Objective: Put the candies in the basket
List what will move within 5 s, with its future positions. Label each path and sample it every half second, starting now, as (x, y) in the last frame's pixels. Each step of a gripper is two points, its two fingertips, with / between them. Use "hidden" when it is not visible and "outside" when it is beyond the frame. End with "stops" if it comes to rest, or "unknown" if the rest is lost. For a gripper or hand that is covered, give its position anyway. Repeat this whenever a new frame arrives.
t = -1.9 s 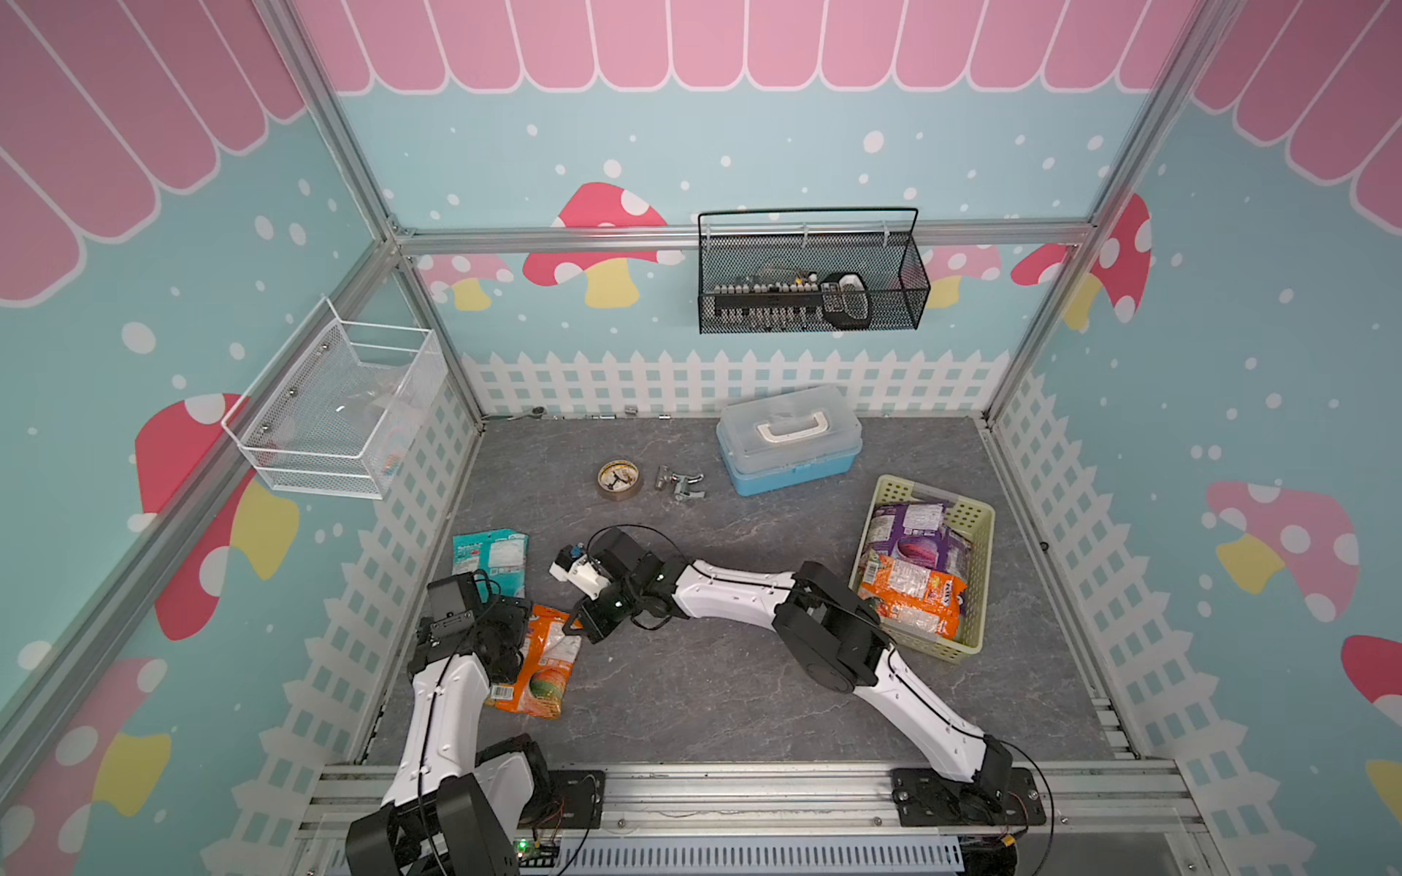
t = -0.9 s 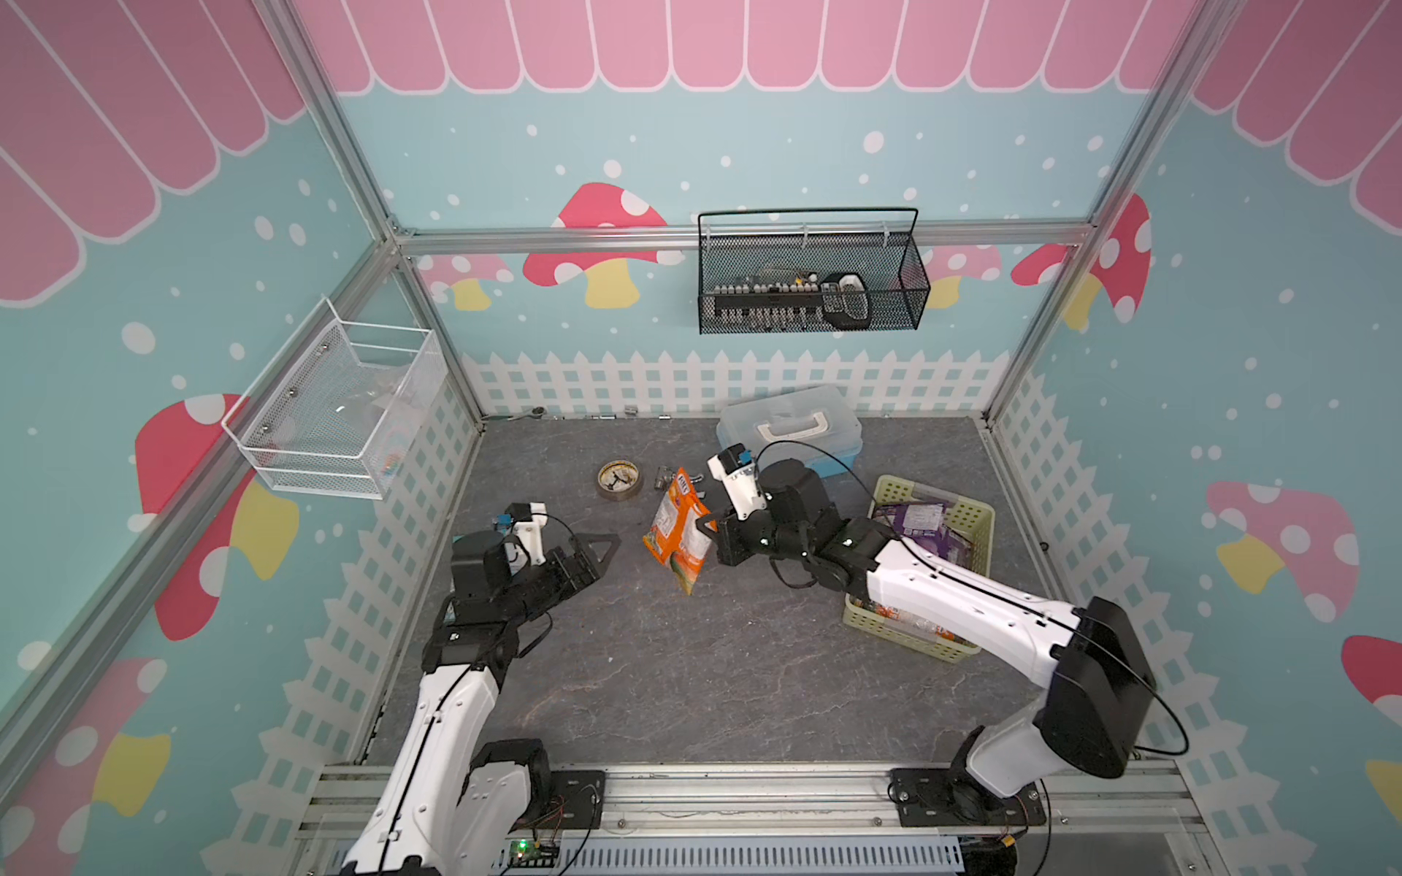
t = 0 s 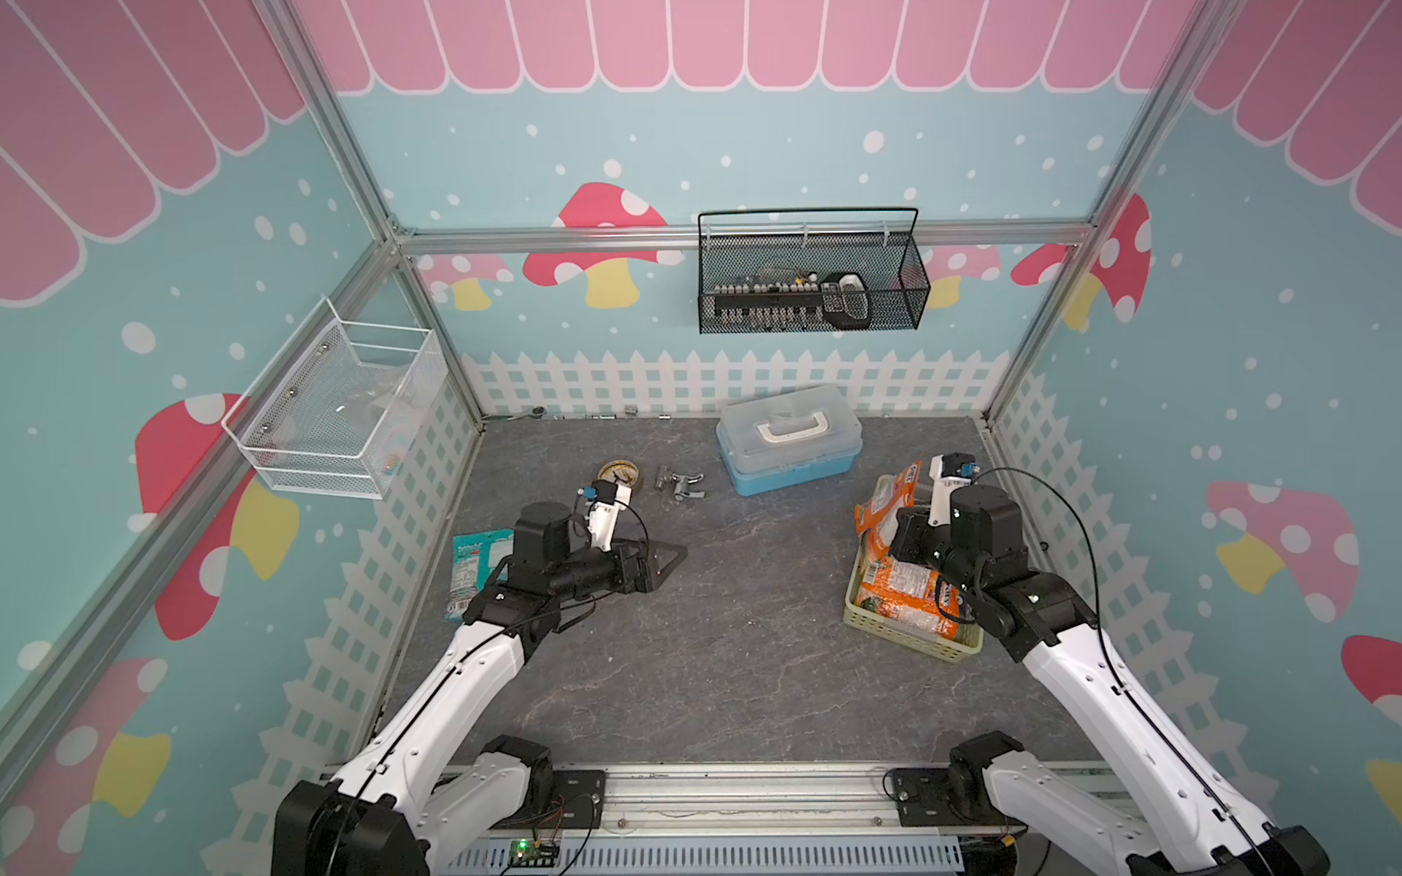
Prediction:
orange candy bag: (887, 512) (900, 522) (911, 543) (914, 558) (913, 568) (910, 572) (907, 583) stops
robot's left gripper: (649, 548)/(685, 552) (634, 535)/(675, 541) (633, 535)/(674, 541) (632, 534)/(674, 540) (629, 533)/(672, 538) (622, 530)/(667, 534) (586, 533)/(636, 527) (515, 543)/(555, 516) (429, 593)/(461, 541) (455, 601)/(483, 553) (486, 596)/(514, 554)
robot's right gripper: (901, 512)/(903, 512) (919, 533)/(922, 533) (941, 564)/(944, 565) (935, 586)/(938, 587) (939, 585)/(960, 599) (917, 554)/(939, 567) (923, 576)/(947, 590) (892, 532)/(922, 543) (770, 545)/(801, 543) (731, 548)/(760, 542) (710, 553)/(738, 547)

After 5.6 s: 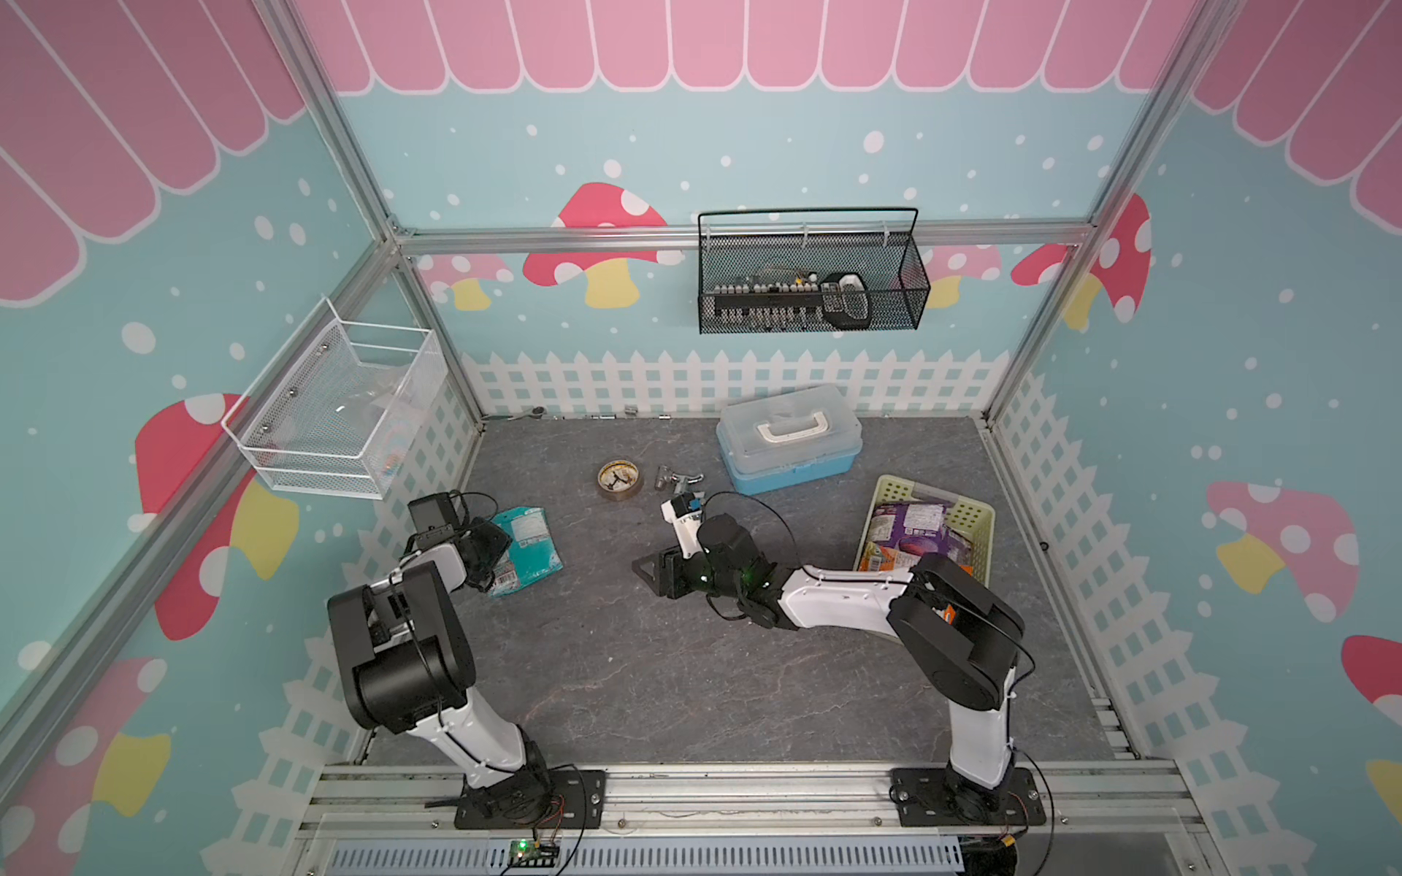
teal candy bag: (519, 550) (541, 547) (553, 552) (561, 554) (560, 554) (559, 554) (586, 551) (674, 517) (788, 493) (885, 507) (909, 523)
robot's left gripper: (493, 553)/(505, 534) (520, 555)/(535, 532) (539, 565)/(554, 542) (545, 565)/(560, 543) (546, 566)/(561, 543) (547, 566)/(562, 543) (551, 574)/(570, 546) (566, 544)/(602, 520) (602, 527)/(643, 518) stops
robot's right gripper: (634, 563)/(657, 556) (622, 568)/(644, 561) (598, 567)/(620, 563) (586, 557)/(607, 557) (597, 548)/(620, 549) (585, 548)/(603, 548) (606, 548)/(608, 548) (677, 508)/(679, 507) (808, 481)/(810, 482) (913, 489)/(915, 490) (929, 519)/(930, 520)

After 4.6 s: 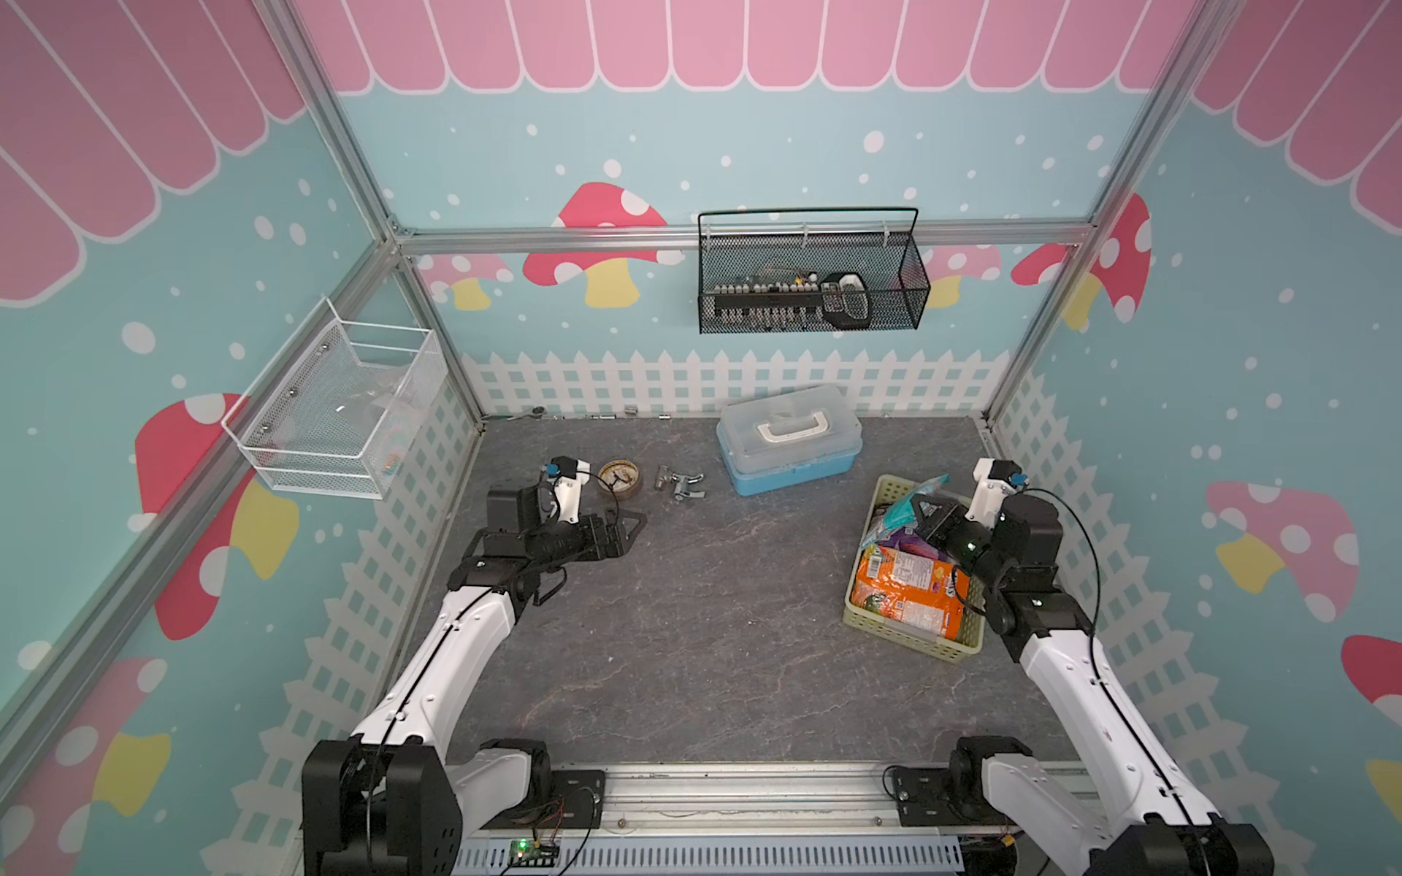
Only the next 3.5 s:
teal candy bag: (905, 510) (910, 526) (915, 539) stops
robot's left gripper: (603, 522)/(644, 519) (604, 521)/(645, 520) (604, 521)/(645, 520) (599, 513)/(642, 515) (572, 507)/(622, 510) (546, 515)/(600, 513) (548, 513)/(604, 509) (540, 521)/(596, 516)
robot's right gripper: (915, 497)/(916, 498) (937, 534)/(938, 535) (950, 554)/(963, 570) (948, 509)/(983, 534) (897, 494)/(956, 492) (853, 517)/(905, 496) (885, 542)/(941, 528) (891, 542)/(948, 529)

